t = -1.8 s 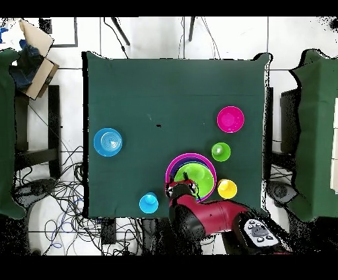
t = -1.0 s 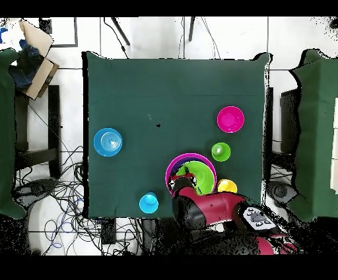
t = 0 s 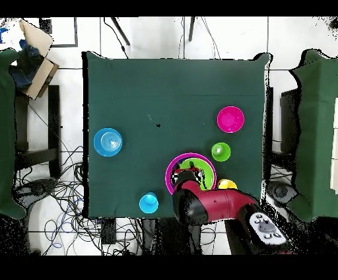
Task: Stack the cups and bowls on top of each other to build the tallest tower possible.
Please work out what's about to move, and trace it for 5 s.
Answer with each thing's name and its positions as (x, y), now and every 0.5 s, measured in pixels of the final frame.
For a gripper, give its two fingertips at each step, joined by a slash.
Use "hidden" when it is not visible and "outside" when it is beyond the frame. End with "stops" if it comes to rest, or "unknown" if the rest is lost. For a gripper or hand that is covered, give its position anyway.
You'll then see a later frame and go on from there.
gripper: (179, 162)/(189, 162) (189, 157)/(200, 158) (187, 149)/(198, 150) (177, 127)/(189, 127) (152, 114)/(164, 113) (143, 127)/(155, 126) (142, 129)/(155, 128) (133, 124)/(146, 123) (133, 119)/(146, 121) (147, 113)/(160, 116) (148, 113)/(160, 116)

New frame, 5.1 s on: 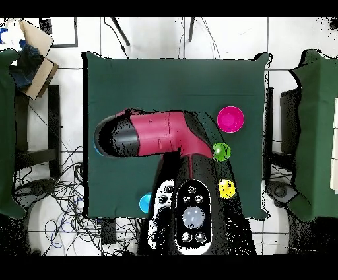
gripper: (146, 110)/(159, 112) (142, 91)/(153, 93) (135, 95)/(146, 96) (128, 98)/(138, 98) (132, 94)/(142, 94) (135, 101)/(145, 102) (135, 117)/(145, 117) (129, 130)/(139, 130) (115, 134)/(126, 134) (123, 122)/(134, 123) (140, 111)/(150, 113)

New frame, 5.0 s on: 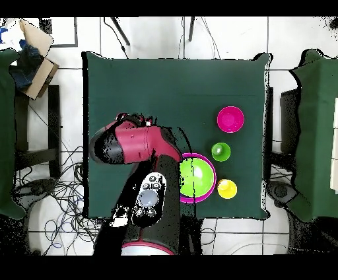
gripper: (139, 113)/(150, 115) (133, 106)/(144, 108) (121, 103)/(133, 105) (130, 104)/(142, 106) (136, 111)/(147, 112) (136, 124)/(146, 125) (139, 136)/(149, 136) (141, 139)/(150, 137) (142, 140)/(151, 138) (141, 138)/(150, 136) (138, 143)/(148, 141)

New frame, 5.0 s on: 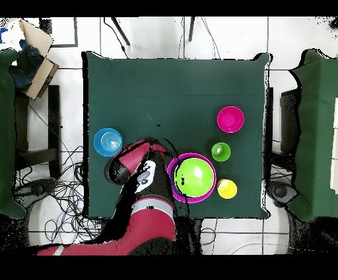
light blue bowl: (108, 142) (108, 142) (108, 142) (108, 142) (108, 142) (108, 142) (108, 142) (110, 142) (114, 141) (118, 139) (119, 138)
clear plastic cup: (110, 141) (110, 141) (110, 141) (110, 141) (110, 141) (110, 141) (110, 141) (111, 141) (113, 140) (115, 138) (116, 136)
gripper: (138, 143)/(148, 141) (129, 145)/(138, 142) (124, 144)/(133, 141) (128, 145)/(137, 142) (128, 144)/(137, 142) (123, 141)/(133, 140) (114, 138)/(124, 137) (117, 139)/(126, 138) (125, 137)/(134, 136) (128, 137)/(135, 136) (131, 135)/(131, 135)

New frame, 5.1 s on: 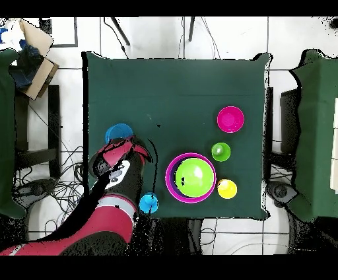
light blue bowl: (119, 137) (117, 137) (115, 137) (114, 137) (114, 137) (114, 137) (116, 135) (120, 132) (122, 130) (118, 130) (114, 131)
clear plastic cup: (116, 136) (117, 136) (117, 136) hidden hidden (117, 136) (118, 134) (120, 131) (122, 129) (119, 129) (117, 130)
gripper: (131, 135)/(131, 135) (130, 135)/(133, 135) (127, 132)/(136, 131) (132, 122)/(133, 122) (135, 118)/(137, 118) (127, 121)/(137, 120) (125, 126)/(134, 125) (135, 128)/(137, 128) (137, 130)/(137, 130) (133, 130)/(142, 129) (134, 127)/(142, 126)

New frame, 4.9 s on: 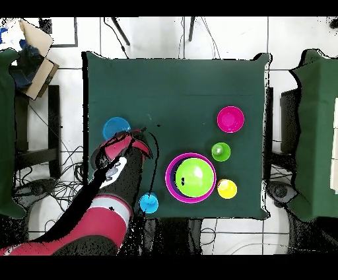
light blue bowl: (116, 131) (107, 131) stops
clear plastic cup: (118, 130) (109, 130) stops
gripper: (134, 128)/(142, 127) (133, 125)/(142, 124) (134, 124)/(143, 123) (127, 123)/(136, 122) (122, 131)/(133, 131) (116, 144)/(126, 143) (101, 157)/(110, 154) (107, 154)/(116, 152) (119, 151)/(128, 152) (125, 148)/(134, 151) (125, 141)/(134, 144)

